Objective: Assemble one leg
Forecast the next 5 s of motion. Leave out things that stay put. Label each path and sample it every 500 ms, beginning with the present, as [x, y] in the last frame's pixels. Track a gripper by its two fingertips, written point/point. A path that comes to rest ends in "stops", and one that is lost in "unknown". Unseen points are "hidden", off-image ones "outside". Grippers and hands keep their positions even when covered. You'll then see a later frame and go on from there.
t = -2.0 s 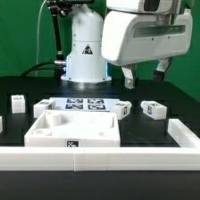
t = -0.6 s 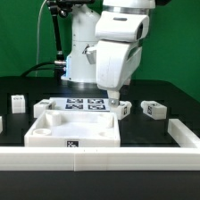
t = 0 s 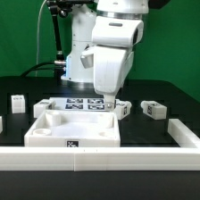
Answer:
white square tabletop: [74, 130] [74, 130] [74, 130] [74, 130] [74, 131] [76, 131] [80, 132] [107, 133] [125, 134] [142, 136] [143, 136]
gripper: [109, 109]/[113, 97] [92, 115]/[91, 102] [85, 118]/[84, 106] [84, 126]/[84, 113] [84, 125]/[84, 116] [83, 121]/[83, 120] [84, 121]/[84, 120] [107, 122]/[106, 121] [113, 123]/[113, 122] [134, 126]/[133, 124] [135, 127]/[134, 124]

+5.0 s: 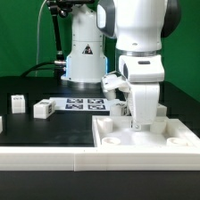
gripper: [135, 127]/[134, 124] [137, 132]/[132, 120] [138, 127]/[134, 115] [142, 110]/[139, 101] [137, 111]/[143, 102] [141, 108]/[161, 102] [143, 107]/[169, 103] [161, 107]/[184, 102] [159, 105]/[182, 100] [155, 109]/[178, 104] [152, 108]/[174, 103]

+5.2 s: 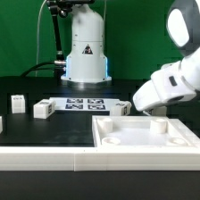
white tagged table leg: [154, 110] [155, 110] [155, 110] [157, 104] [159, 94] [161, 85] [163, 81] [164, 81] [164, 83] [169, 88] [174, 93]
gripper: [150, 110]/[171, 104] [149, 113]/[170, 107] [155, 111]/[164, 109] [155, 111]/[164, 108] [158, 82]/[168, 80] [160, 85]/[170, 83] [161, 73]/[172, 71] [159, 76]/[171, 75] [156, 75]/[169, 73] [156, 76]/[170, 75] [171, 84]/[185, 83]

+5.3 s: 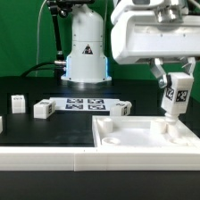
white tagged table leg: [177, 96] [179, 107] [180, 109] [181, 106] [181, 103] [177, 108] [181, 114] [180, 120] [176, 121] [173, 121] [173, 121]
gripper: [169, 86]/[183, 86] [169, 99]/[183, 97] [172, 103]/[186, 101] [174, 94]/[188, 93] [174, 94]/[188, 92] [169, 99]/[184, 98] [175, 104]/[189, 102] [173, 112]/[188, 110] [168, 111]/[186, 110] [161, 112]/[192, 109] [160, 110]/[192, 107]

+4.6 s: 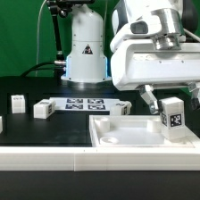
white tagged table leg: [173, 121] [173, 121] [173, 121] [173, 121] [173, 121] [173, 121] [175, 121] [176, 121] [178, 121] stops
gripper: [161, 112]/[192, 109] [159, 106]/[191, 104] [161, 107]/[192, 103] [160, 108]/[191, 101] [160, 112]/[191, 103] [160, 113]/[192, 104] [159, 117]/[190, 109] [168, 115]/[182, 111] [168, 115]/[185, 113] [172, 113]/[189, 115] [169, 113]/[192, 116]

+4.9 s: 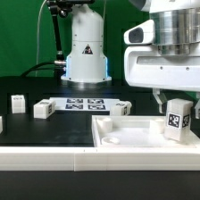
gripper: [170, 113]/[191, 116] [157, 114]/[196, 116] [163, 115]/outside [167, 118]/[196, 112] [168, 118]/[189, 112] [173, 116]/[186, 114] [170, 116]/[188, 115] [171, 116]/[188, 117] [166, 115]/[195, 117] [163, 114]/outside [167, 115]/outside

